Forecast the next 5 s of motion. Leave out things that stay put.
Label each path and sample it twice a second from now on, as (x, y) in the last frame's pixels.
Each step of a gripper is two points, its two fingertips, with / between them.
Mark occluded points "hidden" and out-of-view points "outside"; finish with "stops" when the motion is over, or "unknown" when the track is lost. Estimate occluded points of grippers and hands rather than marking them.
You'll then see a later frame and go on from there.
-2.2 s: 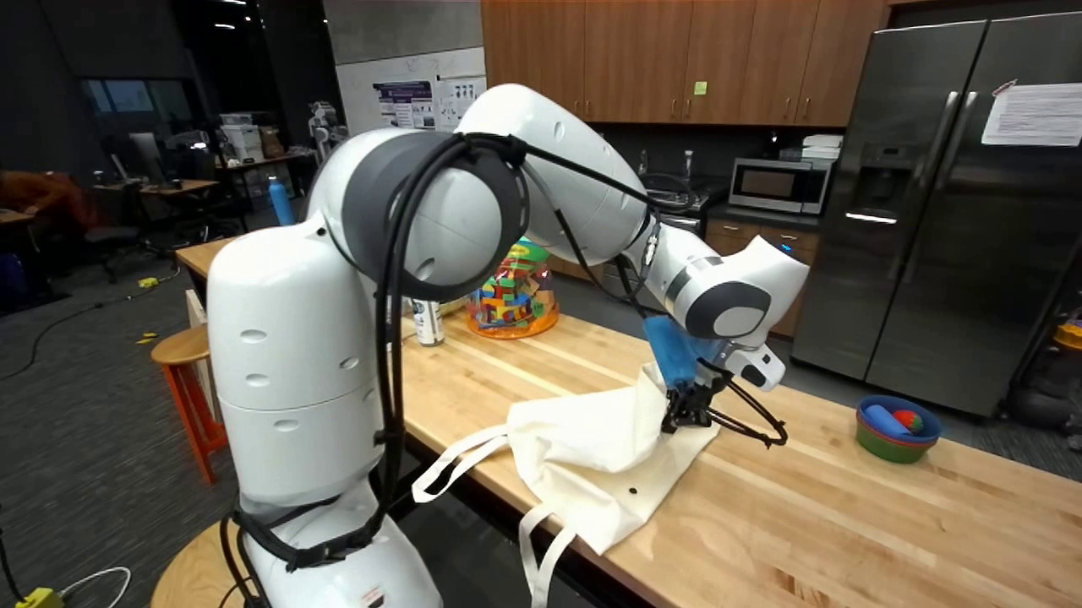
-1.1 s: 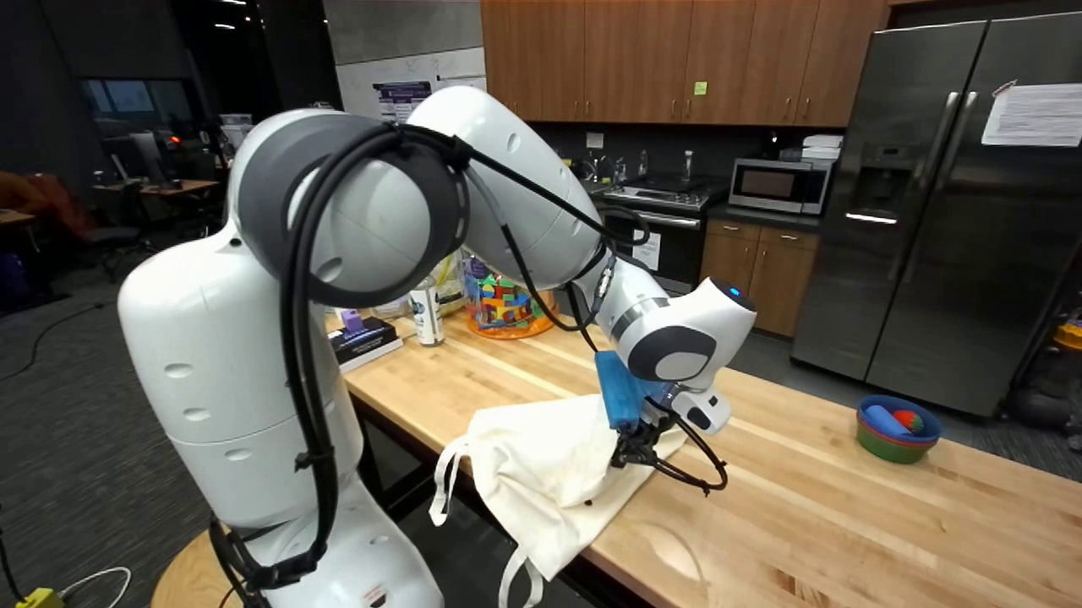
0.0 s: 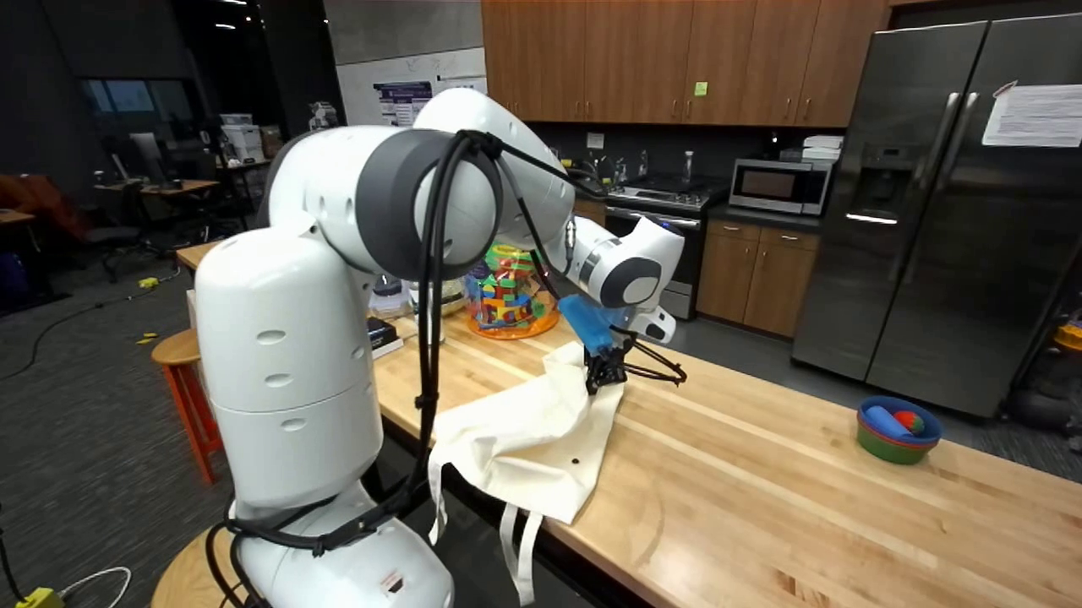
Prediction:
cream canvas tote bag: (533, 437) (541, 434) (550, 431) (558, 427) (564, 423) (569, 420) (588, 415) (649, 424) (713, 444) (748, 473) (739, 473)
gripper: (588, 393)/(587, 392) (606, 373)/(605, 371) (605, 374)/(604, 372) (605, 374)/(604, 372) (605, 374)/(604, 373) (605, 374)/(604, 372) (633, 352)/(632, 351) (702, 355)/(702, 353) (777, 394)/(777, 392) (813, 440)/(813, 438) (745, 426)/(745, 424)

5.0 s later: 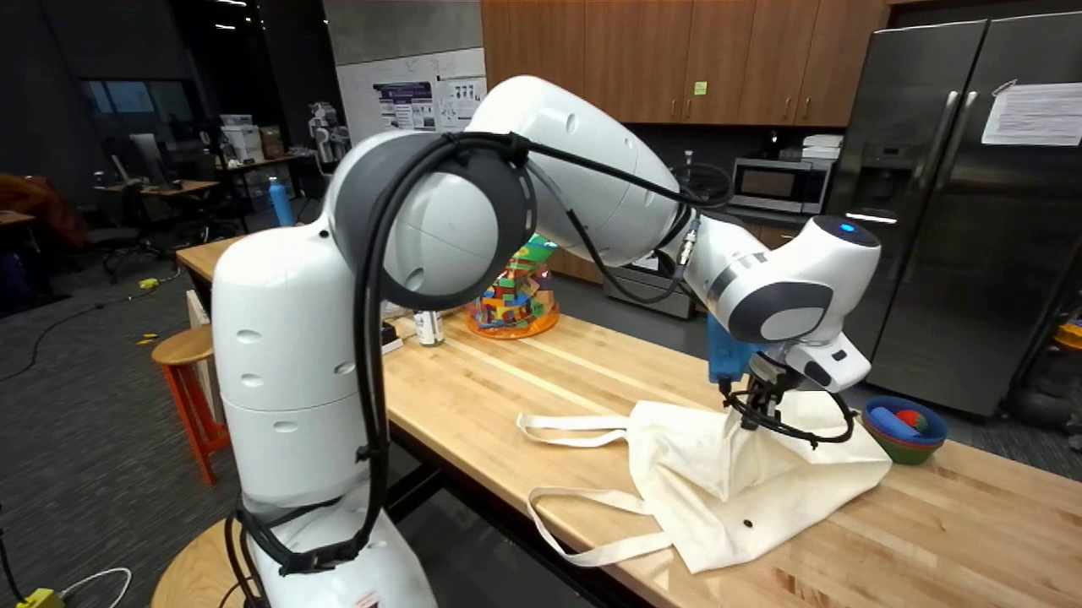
cream canvas tote bag: (739, 473) (674, 444) (617, 414) (583, 397) (580, 392) (621, 396) (662, 399) (673, 414) (673, 432) (661, 441) (642, 443)
gripper: (745, 426)/(745, 424) (677, 382)/(677, 380) (625, 336)/(624, 335) (581, 319)/(579, 317) (602, 313)/(601, 311) (653, 313)/(652, 312) (696, 322)/(695, 321) (734, 342)/(733, 340) (707, 351)/(706, 349) (674, 394)/(673, 392) (642, 404)/(641, 402)

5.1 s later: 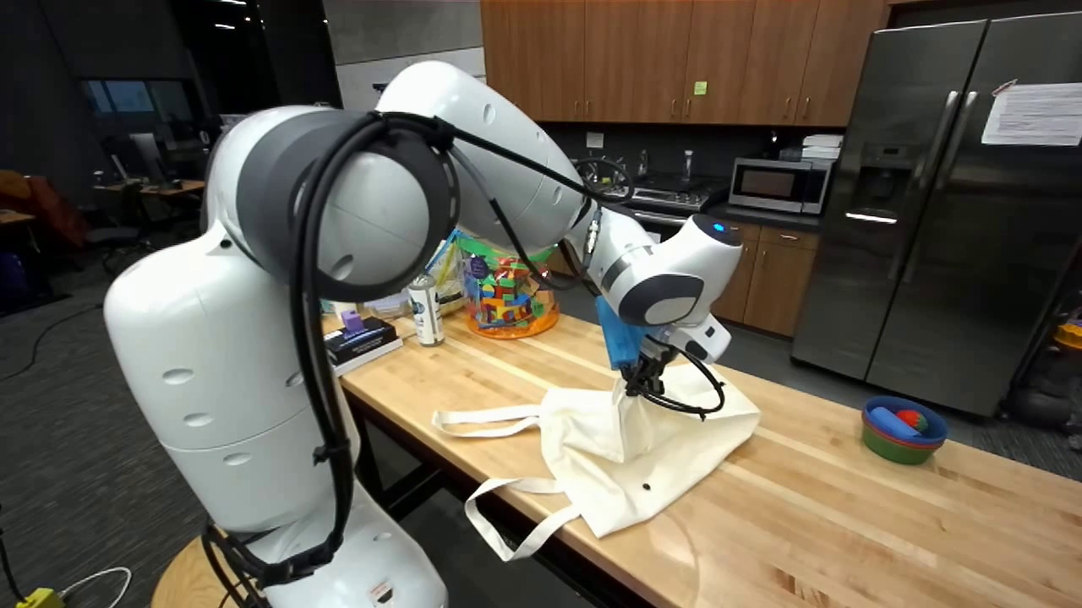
cream canvas tote bag: (637, 444) (583, 417) (592, 415) (606, 415) (641, 434) (650, 440) (650, 442) (649, 444) (604, 422) (581, 411) (632, 420)
gripper: (630, 395)/(629, 392) (579, 355)/(578, 353) (584, 339)/(583, 337) (647, 348)/(646, 346) (699, 372)/(698, 370) (726, 397)/(726, 395) (708, 409)/(708, 407) (663, 389)/(662, 386) (607, 362)/(607, 360) (593, 335)/(592, 334) (661, 329)/(661, 327)

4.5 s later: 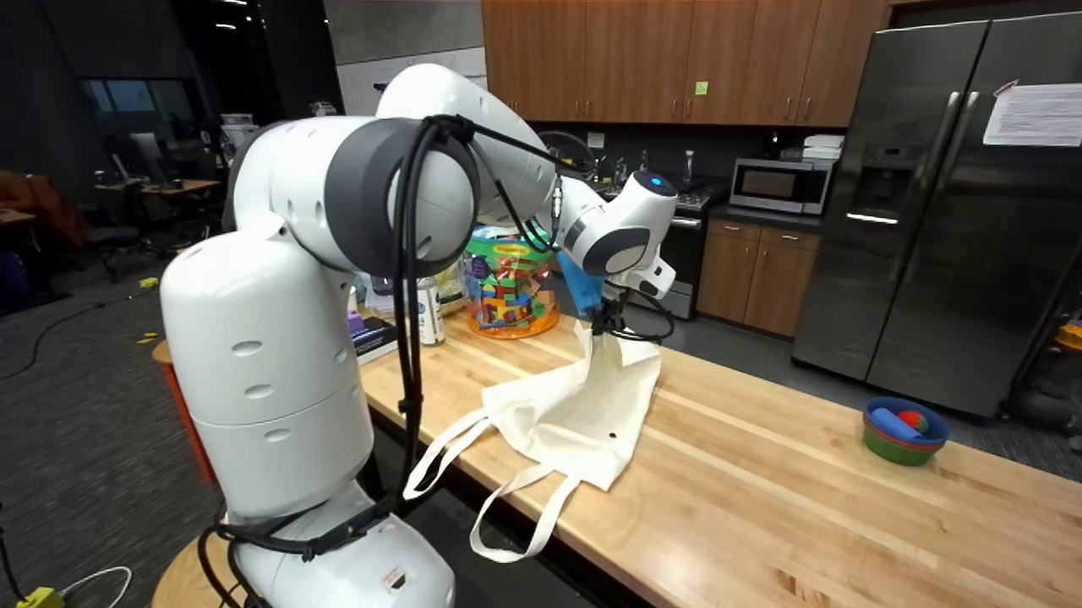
cream canvas tote bag: (580, 410) (635, 420) (685, 430) (727, 445) (781, 472) (792, 461) (715, 391) (632, 359) (597, 384) (604, 402) (637, 419)
gripper: (595, 334)/(595, 332) (666, 329)/(666, 327) (721, 332)/(721, 330) (756, 327)/(755, 325) (823, 353)/(823, 351) (821, 325)/(821, 322) (707, 254)/(706, 252) (610, 251)/(609, 249) (564, 295)/(562, 294) (574, 328)/(573, 327) (644, 371)/(643, 369)

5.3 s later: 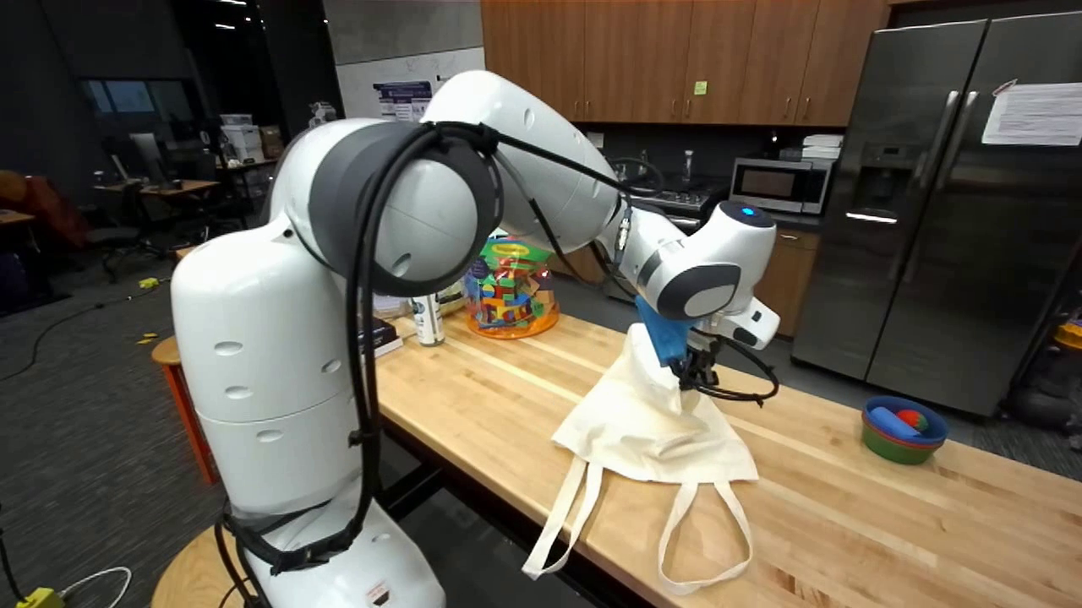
cream canvas tote bag: (654, 427) (702, 466) (750, 505) (789, 526) (823, 530) (755, 420) (674, 353) (615, 365) (613, 385) (623, 407) (655, 438)
gripper: (684, 389)/(683, 387) (745, 415)/(745, 413) (802, 442)/(802, 440) (858, 480)/(859, 477) (856, 400)/(857, 398) (764, 263)/(764, 261) (653, 232)/(652, 231) (565, 277)/(564, 276) (579, 325)/(578, 324) (610, 375)/(609, 374) (662, 413)/(661, 411)

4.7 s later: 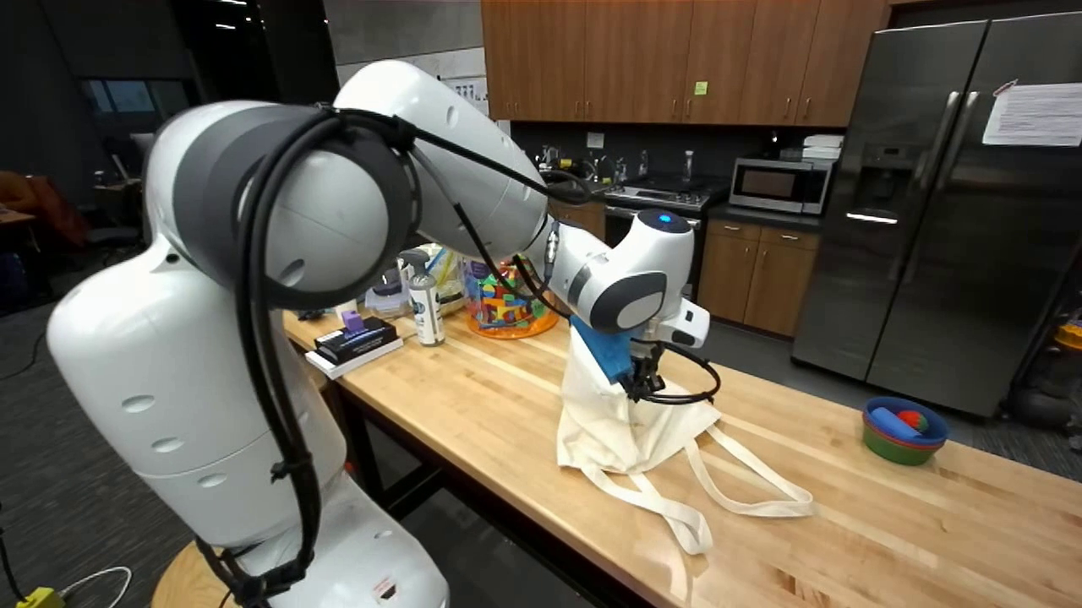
cream canvas tote bag: (632, 421) (675, 454) (710, 470) (744, 485) (739, 465) (712, 434) (671, 410) (640, 398) (638, 402) (640, 409) (642, 412)
gripper: (631, 396)/(630, 394) (692, 427)/(691, 424) (748, 447)/(748, 444) (781, 420)/(780, 417) (733, 354)/(732, 352) (675, 316)/(674, 314) (617, 301)/(616, 299) (580, 302)/(578, 301) (573, 328)/(572, 326) (603, 353)/(601, 351) (607, 356)/(606, 355)

